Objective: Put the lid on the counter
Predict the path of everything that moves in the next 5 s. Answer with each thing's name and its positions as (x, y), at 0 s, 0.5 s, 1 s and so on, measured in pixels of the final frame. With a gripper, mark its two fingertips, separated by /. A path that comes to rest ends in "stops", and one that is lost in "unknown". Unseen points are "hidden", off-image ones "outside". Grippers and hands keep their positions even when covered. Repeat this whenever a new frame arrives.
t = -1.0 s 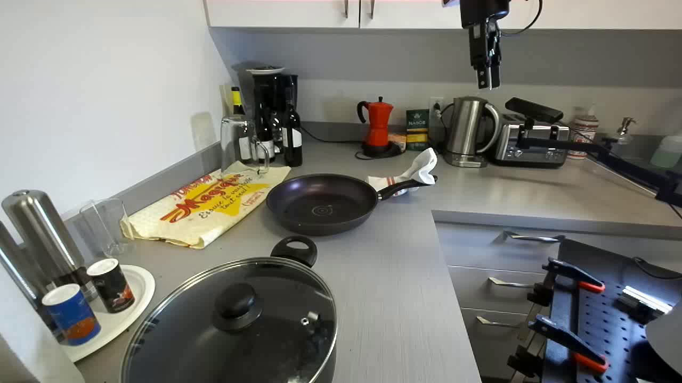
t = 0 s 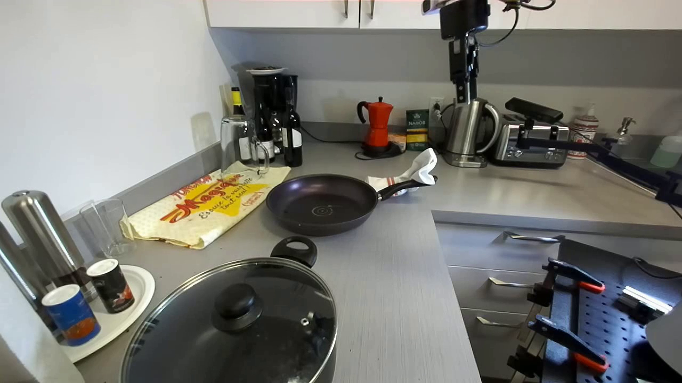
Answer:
gripper: (471, 99)/(462, 107) (423, 131)/(424, 148) (362, 164)/(370, 194) (302, 184)/(305, 213) (267, 204)/(272, 236) (255, 235)/(267, 273) (248, 259)/(265, 298) (240, 269)/(262, 310) (231, 287)/(259, 327) (228, 296)/(243, 318) (228, 295)/(243, 317)

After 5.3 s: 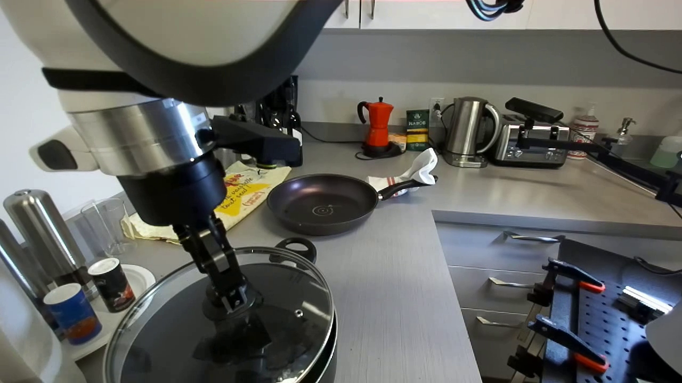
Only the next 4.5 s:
glass pot lid with black knob: (218, 323) (227, 302) (267, 268) (308, 242) (351, 233) (373, 242) (381, 261) (387, 276) (381, 281) (376, 285)
gripper: (223, 282)/(236, 304) (229, 250)/(240, 272) (264, 228)/(271, 247) (307, 207)/(311, 222) (349, 204)/(352, 217) (387, 211)/(389, 223) (393, 231)/(394, 244) (385, 255)/(386, 268) (375, 258)/(376, 274) (374, 257)/(375, 284)

